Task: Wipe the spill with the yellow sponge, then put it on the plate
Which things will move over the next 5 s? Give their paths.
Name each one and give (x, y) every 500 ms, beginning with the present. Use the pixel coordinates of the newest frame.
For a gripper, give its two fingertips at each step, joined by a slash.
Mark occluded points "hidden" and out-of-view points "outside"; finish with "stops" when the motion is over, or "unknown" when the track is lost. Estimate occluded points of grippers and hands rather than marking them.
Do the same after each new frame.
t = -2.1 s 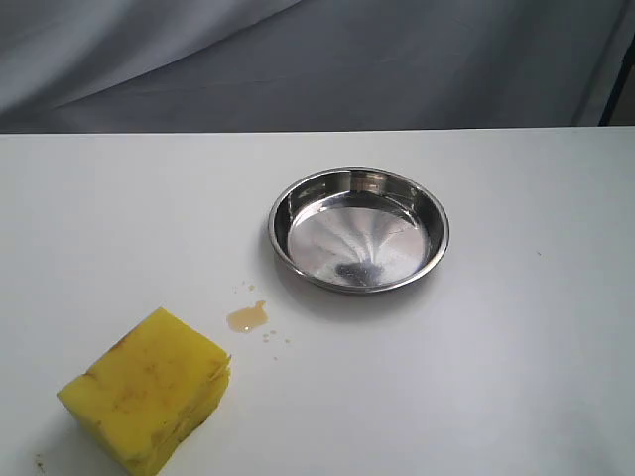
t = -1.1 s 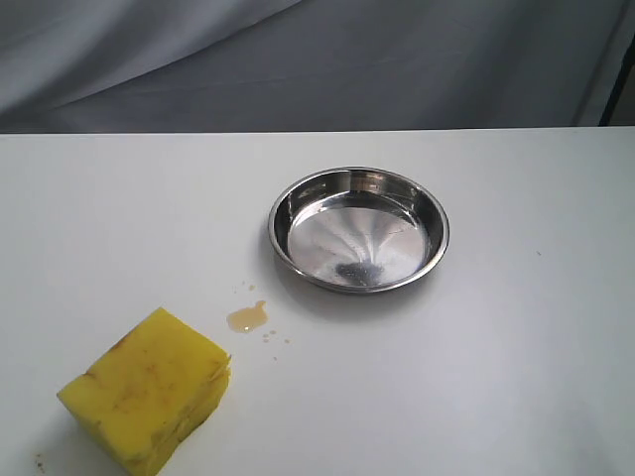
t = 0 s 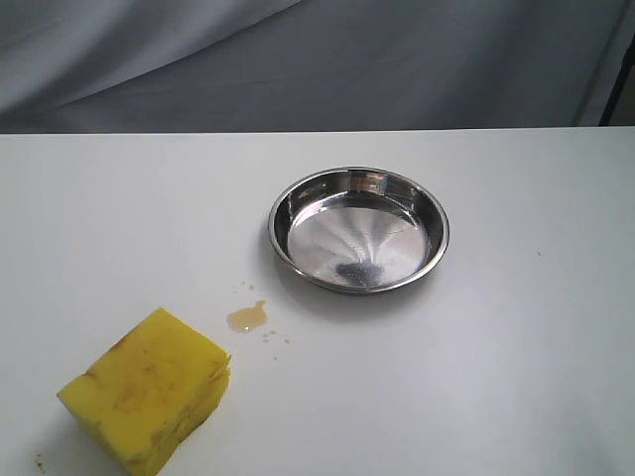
yellow sponge: (147, 391) (147, 391) (147, 391) (147, 391) (147, 391) (147, 393) (150, 395) (170, 360) (203, 290) (253, 312) (293, 355)
robot's left gripper: outside outside (110, 377)/(110, 378) (167, 374)/(184, 385) (152, 374)/(204, 406) (157, 391)/(207, 424) (177, 408)/(182, 412) (209, 284)/(213, 287) (225, 286)/(228, 288) (278, 319)/(281, 321) (318, 369)/(320, 373)

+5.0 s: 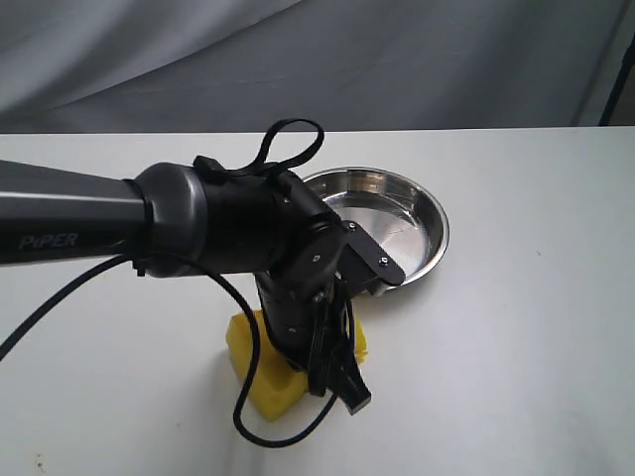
yellow sponge: (293, 355) (271, 345) (230, 326) (199, 312) (225, 328) (252, 343) (262, 350) (248, 342) (325, 412) (230, 360) (146, 376)
robot's left gripper: (318, 369)/(320, 373) (300, 354)/(303, 357) (217, 301)/(220, 302) (240, 315)/(243, 317) (331, 395)/(334, 398) (337, 399)/(340, 401) (257, 322)/(259, 323) (278, 341)/(281, 342) (359, 421)/(362, 423) (269, 346)/(272, 347) (169, 374)/(172, 375)

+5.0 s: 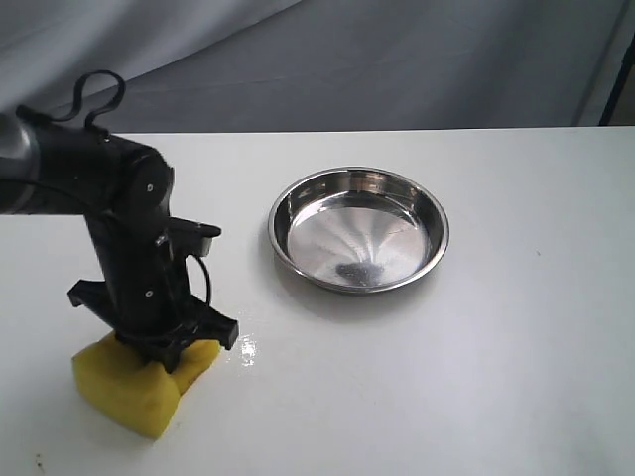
yellow sponge: (146, 376) (151, 436) (250, 395) (224, 377) (198, 359) (251, 402) (266, 418) (228, 393) (338, 409) (341, 341) (343, 274)
robot's left gripper: (169, 374)/(172, 375) (185, 447)/(187, 448) (281, 382)/(284, 383) (223, 346)/(225, 346) (230, 357)/(232, 358) (325, 452)/(328, 453) (269, 396)/(272, 396) (257, 395)/(259, 396) (362, 421)/(365, 422) (380, 213)/(383, 214) (359, 208)/(362, 208)

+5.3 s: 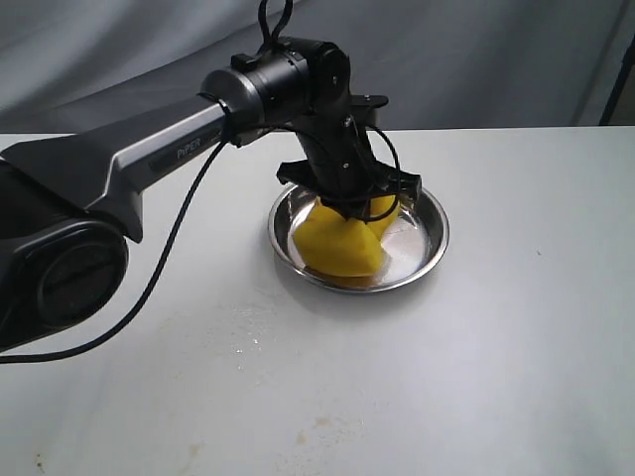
robot's left gripper: (366, 221)/(369, 221) (348, 228)/(379, 233) (347, 186)/(380, 191) (309, 152)/(310, 152) (145, 238)/(145, 238) outside outside outside outside outside outside

